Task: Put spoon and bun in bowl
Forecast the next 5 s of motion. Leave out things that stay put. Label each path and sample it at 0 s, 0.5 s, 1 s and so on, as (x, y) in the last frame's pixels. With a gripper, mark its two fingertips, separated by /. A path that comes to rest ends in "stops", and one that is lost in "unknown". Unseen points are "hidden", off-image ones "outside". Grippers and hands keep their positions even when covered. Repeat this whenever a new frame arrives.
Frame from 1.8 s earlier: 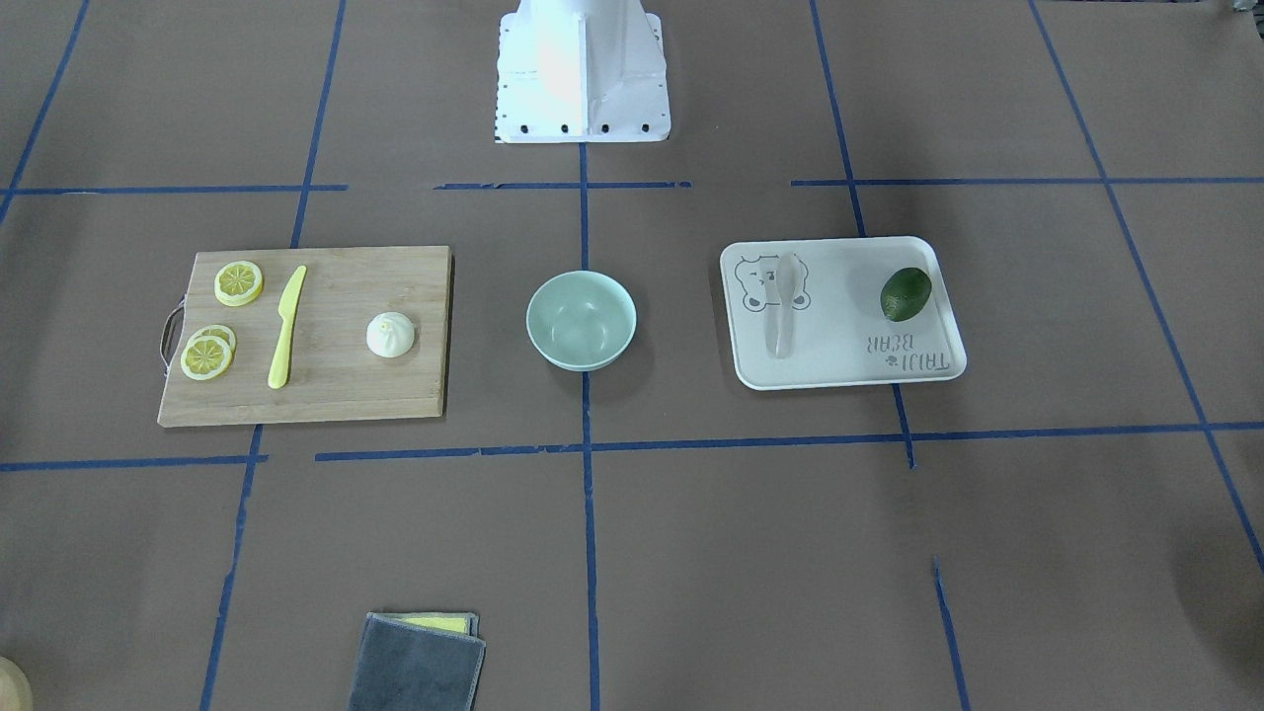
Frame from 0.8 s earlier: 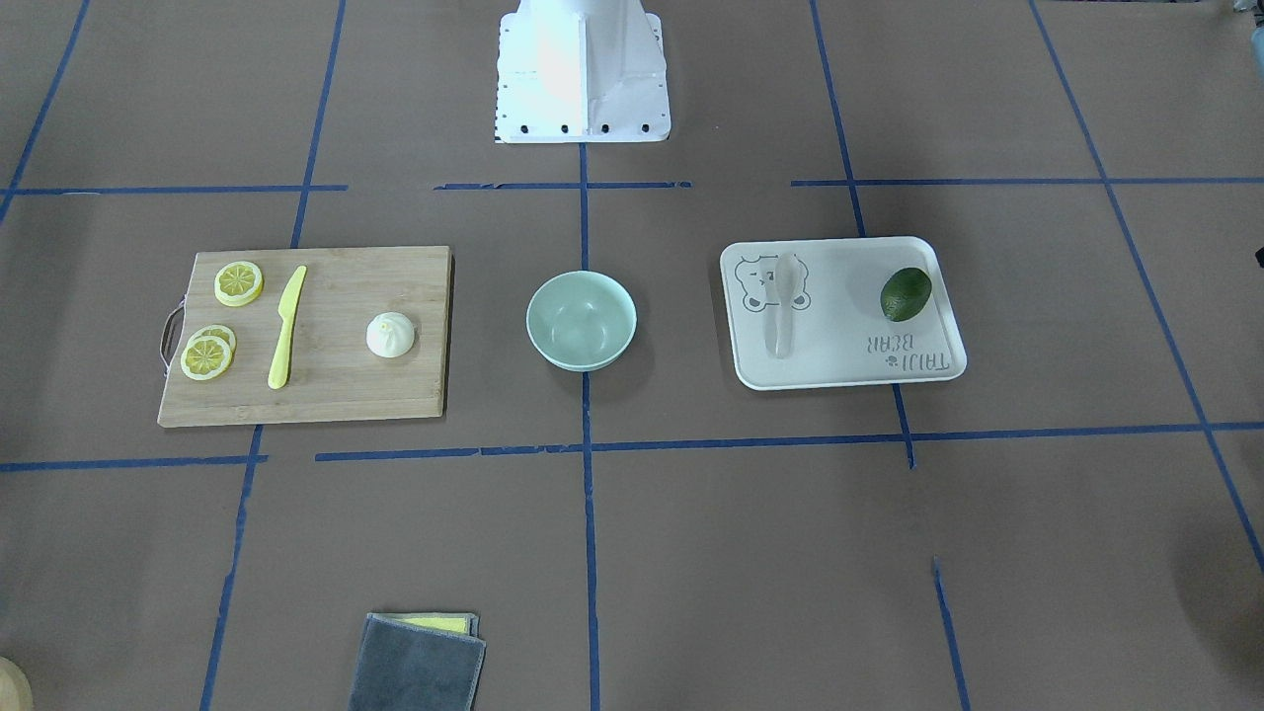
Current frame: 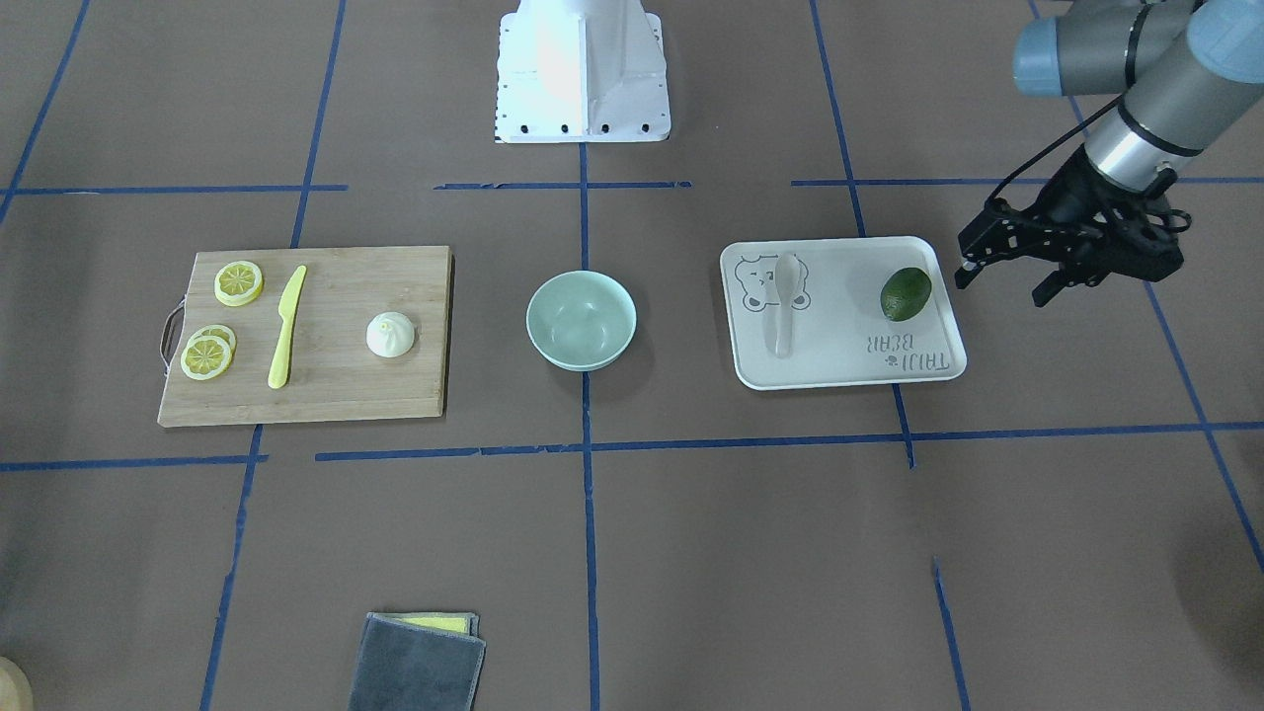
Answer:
white spoon: (784, 302) (784, 302) (784, 302) (784, 302) (784, 302) (791, 303) (802, 304) (813, 306) (783, 307) (721, 308) (701, 310)
robot's left gripper: (1037, 302)/(965, 284) (913, 307)/(846, 298) (838, 316)/(775, 312) (819, 320)/(758, 316) (807, 317)/(751, 313) (794, 318)/(761, 316) (785, 314)/(774, 314) (813, 318)/(801, 317) (769, 320)/(757, 320) (717, 313)/(705, 314) (702, 313)/(690, 313)
robot's right gripper: outside outside (1, 306)/outside (76, 297)/outside (93, 297)/(16, 302) (98, 298)/(21, 304) (119, 297)/(41, 304) (195, 311)/(116, 317) (340, 330)/(266, 333) (411, 328)/(341, 329) (414, 333)/(352, 334)

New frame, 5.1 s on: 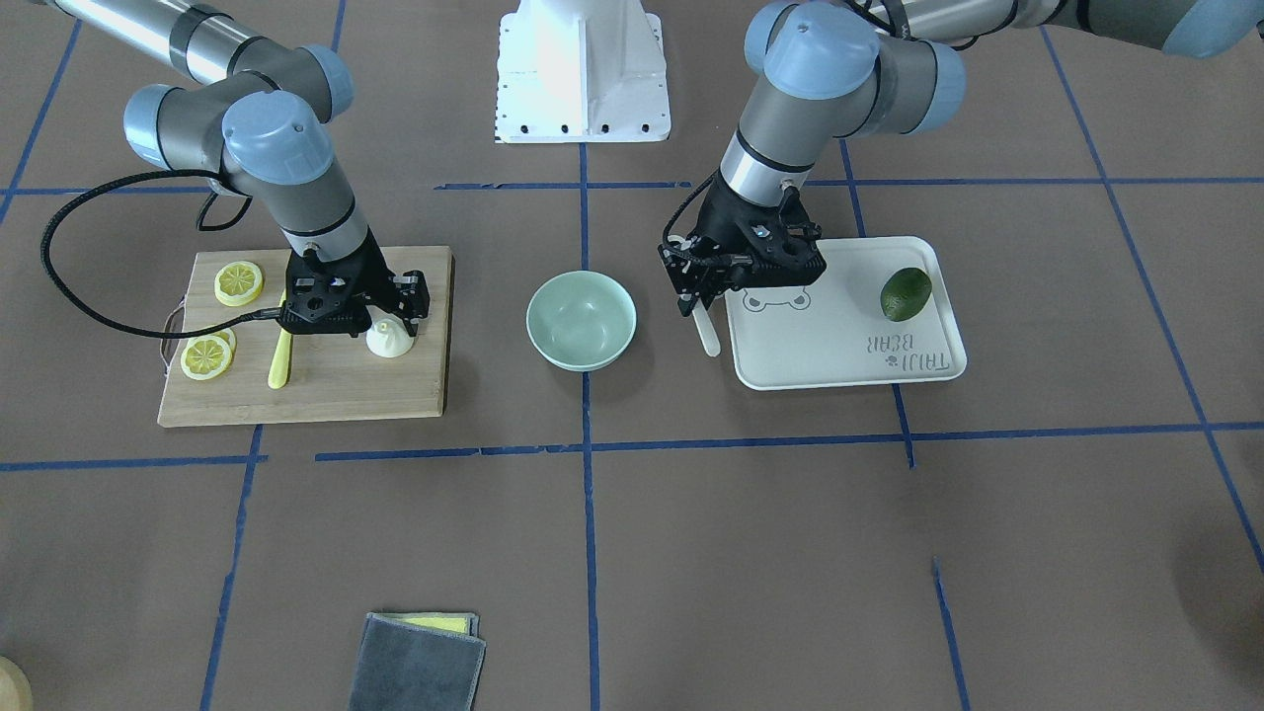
white spoon: (697, 310) (646, 322) (613, 332) (591, 341) (591, 342) stops
round white bun: (391, 334) (390, 335) (386, 336) (381, 338) (441, 333) (503, 327) (565, 322) (569, 314) (566, 311) (557, 323) (553, 328)
robot's left gripper: (696, 313)/(684, 313) (648, 322)/(636, 323) (604, 339)/(592, 340) (614, 337)/(575, 341) (668, 335)/(597, 339) (799, 334)/(722, 334) (913, 355)/(831, 353) (1021, 373)/(933, 369) (1108, 373)/(1015, 364) (1183, 372)/(1086, 360) (1254, 367)/(1155, 355)
robot's right gripper: (414, 334)/(355, 334) (395, 335)/(382, 336) (393, 333)/(384, 333) (388, 336)/(380, 336) (416, 333)/(408, 334) (495, 319)/(487, 320) (573, 316)/(565, 318) (593, 307)/(576, 311) (616, 289)/(553, 304) (619, 276)/(546, 294) (612, 276)/(537, 293)

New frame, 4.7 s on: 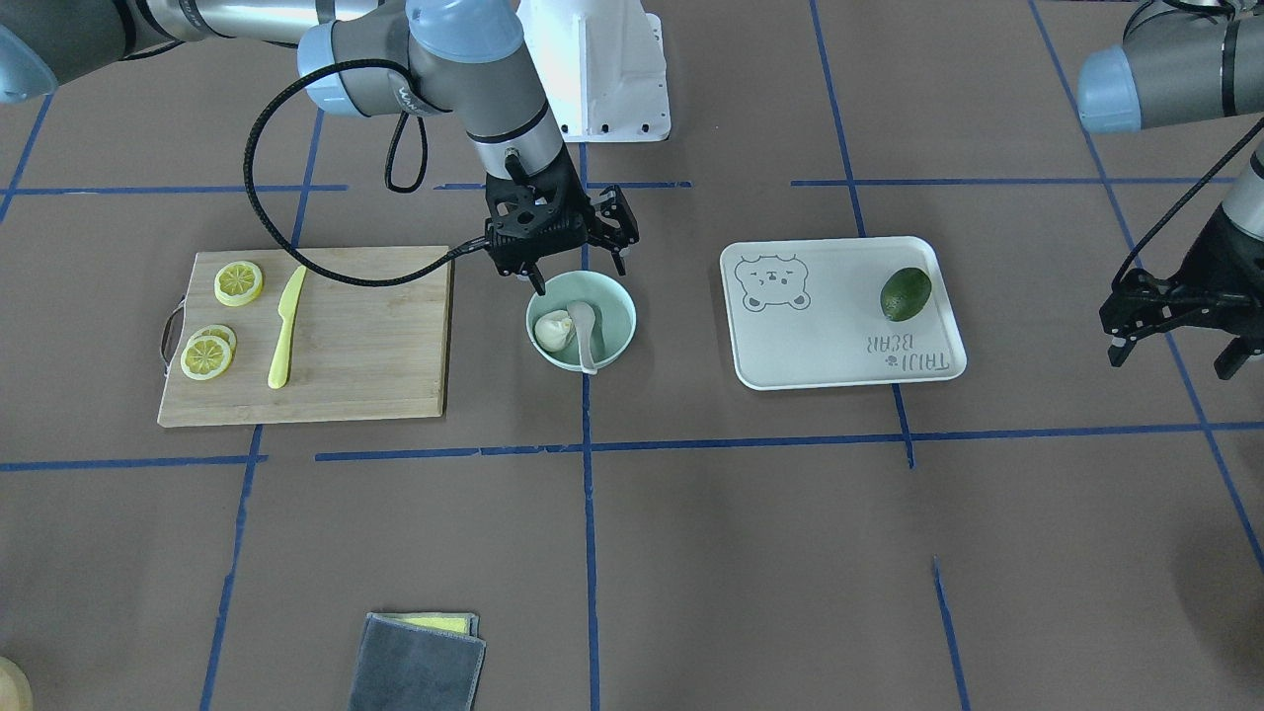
robot's left gripper: (1214, 373)/(1115, 361) outside/(1185, 346) outside outside outside outside outside outside stops
robot's right gripper: (620, 276)/(546, 294) (589, 275)/(512, 289) (438, 293)/(353, 308) (186, 314)/(92, 336) outside outside outside outside outside stops

